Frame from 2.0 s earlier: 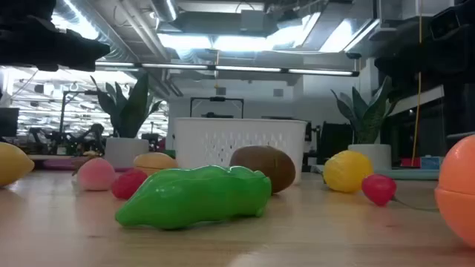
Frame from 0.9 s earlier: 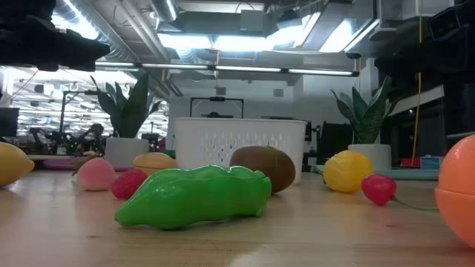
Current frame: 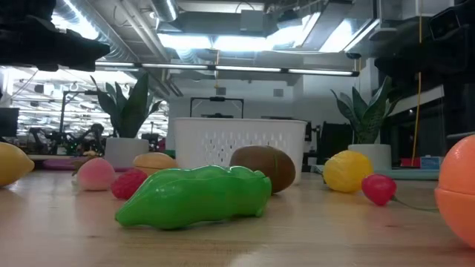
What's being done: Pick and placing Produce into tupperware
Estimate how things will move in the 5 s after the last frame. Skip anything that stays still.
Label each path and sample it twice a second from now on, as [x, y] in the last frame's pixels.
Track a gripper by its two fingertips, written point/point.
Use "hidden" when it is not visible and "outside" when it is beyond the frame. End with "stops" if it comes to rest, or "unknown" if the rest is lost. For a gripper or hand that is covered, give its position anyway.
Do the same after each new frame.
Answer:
robot's left gripper: [108, 50]/[99, 47] [108, 50]/[99, 47] [108, 50]/[99, 47] [108, 50]/[99, 47] [108, 50]/[99, 47] [108, 50]/[99, 47] [108, 50]/[99, 47] [108, 49]/[99, 47] [108, 49]/[99, 47] [109, 38]/[100, 35] [109, 26]/[100, 18]
robot's right gripper: [400, 52]/[376, 64] [400, 52]/[376, 64] [400, 52]/[376, 64] [400, 52]/[376, 64] [400, 52]/[376, 64] [400, 52]/[376, 64] [400, 52]/[376, 63] [400, 52]/[376, 64] [400, 52]/[376, 63] [388, 53]/[371, 67] [379, 54]/[367, 70]

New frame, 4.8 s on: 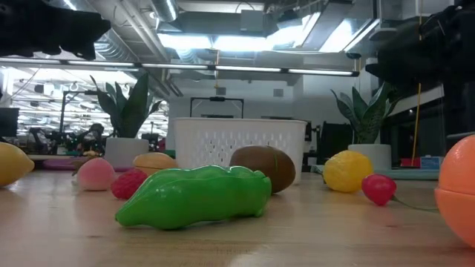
robot's left gripper: [109, 24]/[101, 19] [113, 25]/[105, 17] [125, 9]/[119, 1] [157, 27]/[152, 20] [166, 28]/[161, 22] [163, 41]/[159, 35] [161, 43]/[157, 37] [154, 53]/[149, 48] [149, 60]/[143, 55] [146, 63]/[141, 59] [144, 64]/[139, 61]
robot's right gripper: [378, 56]/[366, 69] [383, 42]/[369, 61] [373, 25]/[359, 43] [375, 20]/[356, 37] [380, 38]/[360, 53] [390, 71]/[367, 83] [381, 93]/[370, 111] [359, 99]/[358, 121] [335, 101]/[339, 125] [328, 91]/[328, 115] [332, 104]/[340, 122]

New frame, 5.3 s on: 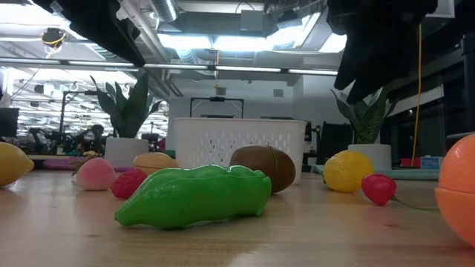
yellow toy pineapple: [347, 171] [347, 171] [347, 171] [347, 171] [347, 172] [346, 172] [344, 172] [337, 172] [336, 171] [335, 171] [345, 161]
robot's left gripper: [144, 65]/[138, 62] [144, 65]/[138, 62] [143, 65]/[138, 62] [142, 67]/[136, 64] [141, 68]/[135, 64] [140, 69]/[134, 66] [140, 69]/[133, 66] [136, 73]/[130, 70] stops
robot's right gripper: [339, 91]/[351, 105] [343, 129]/[362, 132] [331, 128]/[352, 133] [329, 128]/[353, 134] [325, 139]/[352, 146] [331, 163]/[357, 165] [327, 175]/[355, 176] [324, 189]/[353, 188] [316, 184]/[344, 184] [319, 183]/[341, 183] [332, 183]/[350, 182]

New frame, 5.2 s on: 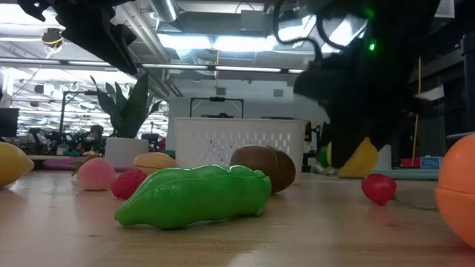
yellow toy pineapple: [349, 156] [345, 97] [348, 88] [345, 81] [349, 70] [343, 68] [316, 80] [284, 88] [260, 93] [260, 101] [262, 99]
robot's left gripper: [135, 73]/[129, 71] [135, 74]/[129, 71] [144, 77]/[136, 73] [163, 32]/[154, 25] [168, 40]/[163, 36] [176, 51]/[176, 51] [183, 71]/[182, 70] [182, 78]/[181, 77] [180, 81]/[180, 81] [177, 88]/[177, 88] [178, 89]/[177, 88]
robot's right gripper: [338, 165]/[356, 165] [335, 93]/[348, 96] [338, 105]/[347, 109] [337, 79]/[337, 88] [355, 57]/[344, 70] [338, 67]/[331, 78] [303, 79]/[303, 87] [266, 87]/[268, 93] [252, 98]/[253, 105] [261, 102]/[261, 107] [254, 122]/[253, 125]

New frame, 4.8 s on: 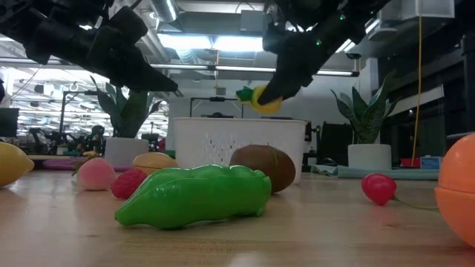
robot's left gripper: [178, 89]/[177, 88] [177, 89]/[176, 88] [177, 91]/[176, 89] [176, 93]/[175, 92] [176, 93]/[175, 91] [176, 93]/[175, 91] [176, 92]/[175, 91] [176, 93]/[175, 91] [176, 93]/[174, 91] [176, 93]/[174, 91] [174, 75]/[172, 73]
robot's right gripper: [259, 105]/[258, 109] [252, 139]/[251, 140] [251, 146]/[250, 146] [248, 139]/[247, 139] [252, 143]/[254, 143] [249, 142]/[253, 141] [249, 141]/[253, 141] [249, 141]/[252, 142] [249, 139]/[250, 140] [245, 135]/[247, 137] [244, 108]/[245, 114]

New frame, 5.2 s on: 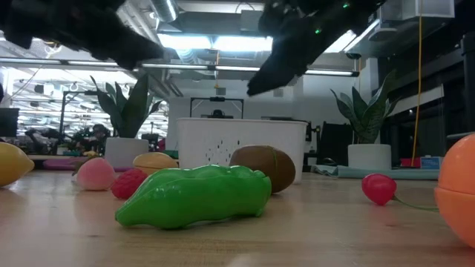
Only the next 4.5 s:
robot's left gripper: [162, 51]/[160, 49] [140, 22]/[139, 21] [140, 23]/[139, 22] [148, 36]/[141, 28] [149, 44]/[140, 33] [148, 57]/[140, 49] [127, 95]/[118, 91] [113, 128]/[102, 129] [98, 151]/[86, 156] [93, 165]/[81, 174]
robot's right gripper: [250, 83]/[249, 91] [300, 39]/[290, 54] [333, 61]/[318, 76] [333, 61]/[318, 76] [332, 61]/[319, 76] [327, 82]/[327, 82] [329, 88]/[329, 88] stops

